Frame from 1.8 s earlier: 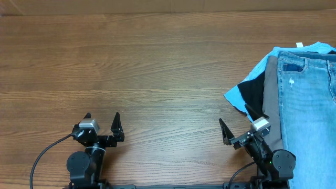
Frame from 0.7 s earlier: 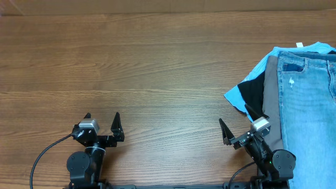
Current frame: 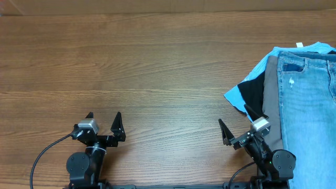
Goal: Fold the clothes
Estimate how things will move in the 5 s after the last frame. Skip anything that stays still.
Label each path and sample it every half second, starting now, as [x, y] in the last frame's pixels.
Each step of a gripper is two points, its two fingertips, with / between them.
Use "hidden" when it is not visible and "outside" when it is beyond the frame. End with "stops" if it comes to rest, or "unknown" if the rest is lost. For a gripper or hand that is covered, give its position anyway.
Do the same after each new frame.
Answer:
robot's left gripper: [93, 113]/[119, 113] [101, 108]/[126, 114] [83, 96]/[113, 94] [86, 83]/[115, 77] [89, 83]/[117, 76] [89, 79]/[117, 73] stops
robot's right gripper: [220, 121]/[244, 106] [222, 121]/[245, 105] [235, 110]/[261, 105] [235, 64]/[259, 69] [272, 60]/[287, 70] [273, 72]/[281, 78] [266, 72]/[280, 78] [272, 67]/[285, 73] [276, 73]/[290, 81] [277, 79]/[289, 84] [273, 79]/[286, 84]

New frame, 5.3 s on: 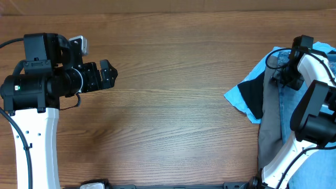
blue jeans: [310, 119] [310, 119] [310, 119] [310, 119] [316, 115] [314, 114] [310, 118] stops
robot's right gripper: [276, 81]/[289, 86] [275, 82]/[286, 86] [273, 82]/[284, 83] [280, 85]/[281, 85] [301, 68]/[301, 68] [296, 61]/[307, 66] [283, 75]/[293, 79] [272, 86]/[280, 89] [276, 89]/[284, 92] [272, 89]/[282, 92] [276, 91]/[283, 93]

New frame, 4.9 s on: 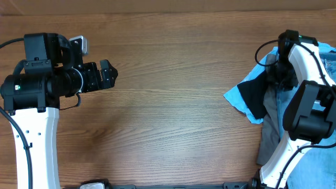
blue jeans: [309, 119] [309, 119] [309, 119] [309, 120] [309, 120] [311, 120] [303, 108] [230, 91] [171, 102] stops
robot's left gripper: [89, 79]/[117, 72] [89, 79]/[117, 73] [89, 79]/[117, 73] [89, 79]/[117, 73] [89, 78]/[117, 73] [89, 78]/[117, 73] [88, 77]/[116, 72] [30, 59]/[67, 48] [33, 61]/[72, 53] [99, 45]/[124, 43] [111, 56]/[131, 55]
robot's right gripper: [275, 89]/[283, 91] [276, 96]/[284, 97] [272, 96]/[283, 98] [278, 102]/[287, 103] [274, 109]/[282, 110] [290, 93]/[290, 93] [299, 55]/[299, 55] [177, 45]/[191, 38] [179, 48]/[203, 38] [197, 43]/[223, 38] [191, 48]/[216, 41]

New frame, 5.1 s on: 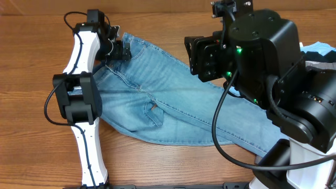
blue jeans: [171, 102] [131, 102] [89, 101] [78, 101] [78, 101] [78, 101] [78, 100] [83, 94] stops
robot's left gripper: [111, 57]/[131, 56] [100, 63]/[100, 63] outside outside/[4, 40] [47, 45]/[65, 39] [67, 49]/[88, 46] stops
robot's right gripper: [190, 48]/[215, 41] [184, 54]/[203, 50] [201, 56]/[220, 55] [197, 72]/[213, 73] [206, 70]/[219, 71] [205, 69]/[214, 70] [203, 61]/[203, 61] [205, 26]/[224, 30] [174, 80]/[186, 79] [171, 81]/[178, 81] [177, 88]/[177, 88]

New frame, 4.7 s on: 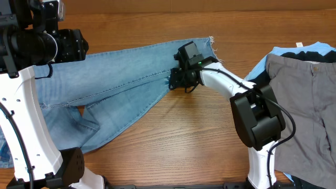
blue jeans: [84, 96] [84, 96] [84, 96] [84, 96] [91, 96] [116, 94] stops
robot's left gripper: [66, 50]/[88, 46] [66, 50]/[88, 46] [65, 50]/[89, 46] [65, 50]/[90, 46] [65, 50]/[90, 46] [55, 51]/[83, 47] [24, 105]/[53, 89] [39, 153]/[49, 136] [40, 170]/[43, 154] [50, 166]/[50, 166] [45, 165]/[45, 165]
robot's right gripper: [170, 83]/[173, 83] [196, 78]/[196, 78] [179, 78]/[188, 79] [170, 84]/[172, 85] [211, 81]/[211, 81] [249, 71]/[261, 76] [245, 71]/[264, 78] [243, 76]/[263, 83] [243, 76]/[261, 83] [242, 73]/[261, 79] [242, 75]/[255, 81]

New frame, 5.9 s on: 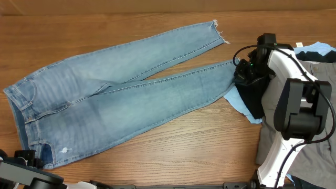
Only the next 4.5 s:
blue jeans: [113, 96] [123, 92] [135, 89] [135, 88] [128, 89] [121, 91] [121, 90] [121, 90] [119, 91] [117, 92]
robot's left gripper: [42, 167]/[42, 167] [29, 158]/[29, 158] [16, 161]/[16, 161] [17, 146]/[17, 146] [15, 135]/[15, 135] [15, 135]/[15, 135] [18, 131]/[18, 130] [22, 126]/[22, 126] [17, 131]/[19, 128] [7, 140]/[17, 123]
robot's right gripper: [233, 81]/[233, 81] [248, 70]/[248, 70] [280, 55]/[280, 55] [259, 20]/[259, 20] [220, 16]/[220, 16] [222, 19]/[222, 19] [226, 16]/[226, 16] [220, 18]/[221, 19] [211, 32]/[227, 43] [214, 49]/[231, 58]

